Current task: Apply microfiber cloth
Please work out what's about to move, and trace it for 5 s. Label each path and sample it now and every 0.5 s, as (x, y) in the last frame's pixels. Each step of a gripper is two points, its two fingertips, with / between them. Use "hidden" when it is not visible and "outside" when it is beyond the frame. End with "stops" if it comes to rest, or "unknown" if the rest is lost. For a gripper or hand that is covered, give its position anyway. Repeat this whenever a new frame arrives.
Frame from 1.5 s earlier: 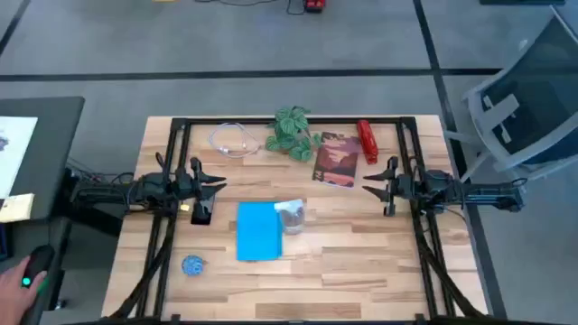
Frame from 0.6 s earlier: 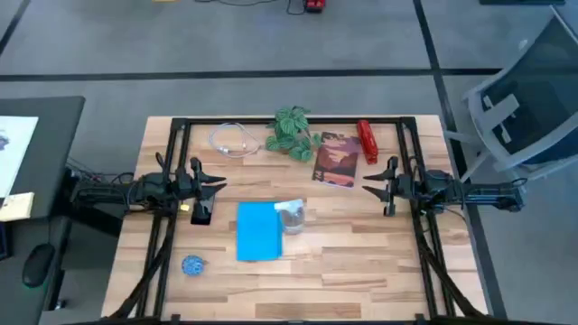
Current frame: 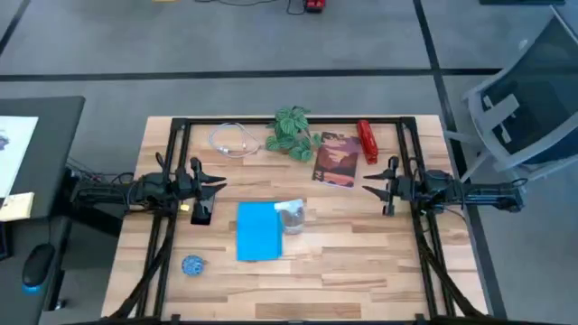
clear spray bottle: (292, 217) (292, 217) (292, 217) (292, 217) (292, 217) (292, 217) (292, 217) (296, 220) (315, 236) (334, 253) (338, 257)
left gripper: (227, 179)/(227, 184) (244, 183)/(244, 191) (260, 188)/(261, 197) (267, 205)/(270, 214) (274, 204)/(280, 219) (281, 197)/(288, 212) (289, 197)/(292, 209) (299, 203)/(299, 212) (322, 224)/(320, 233) (344, 246)/(341, 255) (342, 249)/(340, 258)
right gripper: (362, 178)/(362, 186) (362, 178)/(362, 186) (362, 178)/(362, 186) (362, 178)/(362, 186) (362, 178)/(362, 186) (362, 178)/(362, 186) (362, 178)/(362, 186) (362, 180)/(363, 189) (364, 194)/(366, 202) (365, 207)/(368, 216) (357, 230)/(357, 245)

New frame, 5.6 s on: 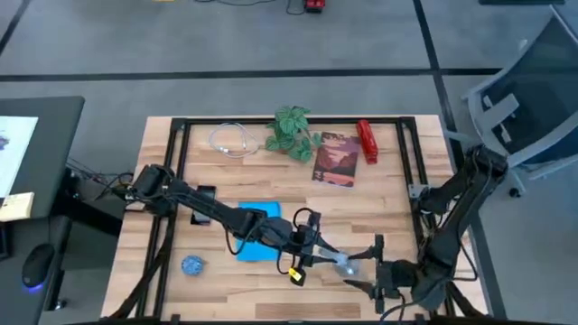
clear spray bottle: (343, 263) (352, 263) (346, 260) (329, 246) (317, 233) (318, 234) (321, 234) (330, 247) (351, 273) (365, 283) (361, 279)
left gripper: (340, 253)/(338, 262) (341, 253)/(338, 262) (344, 252)/(341, 261) (344, 245)/(340, 257) (323, 234)/(321, 249) (292, 227)/(292, 241) stops
right gripper: (348, 257)/(342, 280) (346, 250)/(342, 270) (350, 253)/(346, 273) (359, 259)/(356, 279) (347, 244)/(342, 263) (327, 228)/(321, 247) (325, 225)/(319, 239) (332, 237)/(328, 249) (355, 265)/(353, 278) (367, 274)/(367, 289) (362, 265)/(362, 286)

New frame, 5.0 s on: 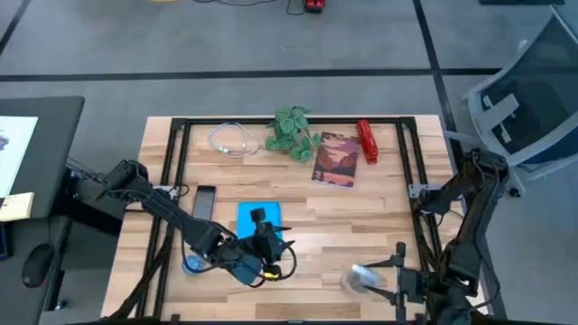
black smartphone: (203, 205) (203, 205) (203, 205) (206, 205) (223, 202) (240, 199) (240, 198) (244, 196) (254, 192) (255, 190) (258, 186)
blue microfiber cloth: (259, 231) (259, 231) (259, 231) (259, 231) (260, 231) (264, 232) (264, 231) (266, 232) (272, 232) stops
left gripper: (293, 228)/(295, 241) (276, 210)/(284, 221) (239, 206)/(246, 210) (209, 218)/(217, 222) (227, 216)/(235, 219) (239, 212)/(247, 216) (241, 211)/(245, 215) (245, 208)/(248, 214) (256, 199)/(260, 207) (256, 196)/(261, 204) (250, 191)/(256, 202)
right gripper: (362, 265)/(362, 286) (353, 236)/(355, 254) (307, 205)/(309, 217) (305, 215)/(307, 224) (305, 212)/(306, 222) (287, 203)/(290, 213) (267, 199)/(277, 207) (255, 198)/(268, 206) (255, 190)/(265, 200) (256, 194)/(264, 200) (264, 191)/(269, 196)

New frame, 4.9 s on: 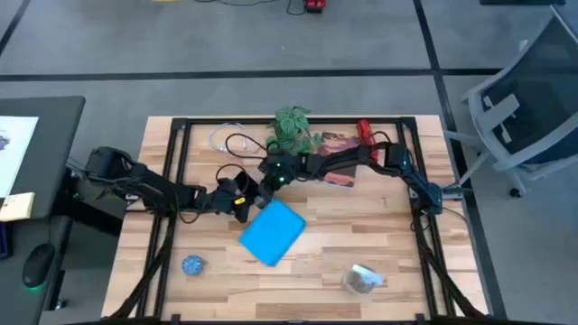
black smartphone: (251, 189) (285, 174) (286, 212) (286, 216) (286, 219) (282, 217) (258, 223) (261, 220) (265, 217) (273, 216) (284, 216)
blue microfiber cloth: (272, 232) (272, 232) (272, 232) (272, 232) (272, 232) (272, 232) (272, 232) (274, 230) (287, 228) (295, 227) (296, 227)
left gripper: (253, 190)/(259, 202) (238, 196)/(243, 202) (252, 210)/(253, 218) (265, 210)/(268, 223) (277, 210)/(283, 227) (281, 214)/(284, 218) (258, 218)/(261, 222) (261, 216)/(264, 220) (265, 214)/(267, 219) (273, 214)/(275, 218) (283, 214)/(286, 218)
right gripper: (256, 194)/(262, 200) (293, 180)/(296, 184) (286, 213)/(289, 217) (286, 218)/(289, 221) (286, 222)/(289, 226) (284, 218)/(289, 223) (288, 219)/(294, 233) (287, 215)/(289, 225) (301, 215)/(302, 222) (336, 229)/(338, 236) (376, 251)/(383, 261)

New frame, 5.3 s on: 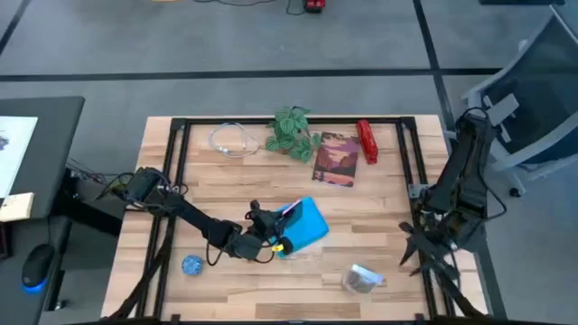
clear spray bottle: (362, 279) (362, 279) (362, 279) (362, 279) (362, 279) (359, 275) (357, 264) (351, 252) (342, 249) (340, 252) (333, 257)
black smartphone: (290, 216) (294, 213) (298, 219) (301, 225) (301, 224) (295, 217) (287, 210) (282, 206) stops
left gripper: (289, 214)/(292, 218) (293, 212)/(296, 215) (297, 217)/(299, 220) (300, 222)/(303, 226) (300, 221)/(303, 225) (294, 215)/(297, 218) (285, 209)/(289, 212) (280, 205)/(284, 208) stops
right gripper: (400, 265)/(409, 275) (398, 284)/(413, 304) (387, 276)/(394, 300) (374, 265)/(373, 291) (359, 265)/(358, 286) (357, 267)/(355, 281) (353, 257)/(351, 267) (346, 239)/(342, 248) (343, 235)/(340, 248) (352, 245)/(350, 266) (356, 253)/(358, 278)

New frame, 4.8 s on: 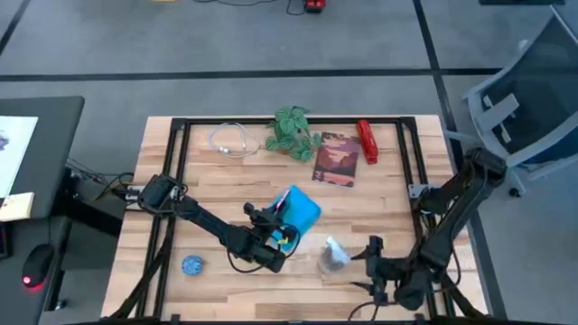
clear spray bottle: (334, 256) (332, 257) (332, 257) (331, 257) (329, 257) (326, 256) (324, 254) (322, 255) (323, 259) stops
black smartphone: (282, 206) (282, 206) (286, 209) (290, 211) (289, 215) (293, 216) (296, 217) (300, 221) stops
left gripper: (280, 205)/(284, 208) (281, 205)/(284, 208) (285, 207)/(288, 210) (289, 209)/(292, 213) (288, 212)/(292, 216) (292, 213)/(295, 217) (296, 214)/(299, 218) stops
right gripper: (350, 258)/(350, 283) (359, 248)/(364, 272) (344, 248)/(357, 269) (337, 243)/(349, 265) (332, 234)/(344, 262) (328, 234)/(336, 264) (325, 234)/(329, 266) (321, 235)/(324, 268) (318, 242)/(327, 272) (316, 244)/(328, 273) (312, 245)/(327, 273)

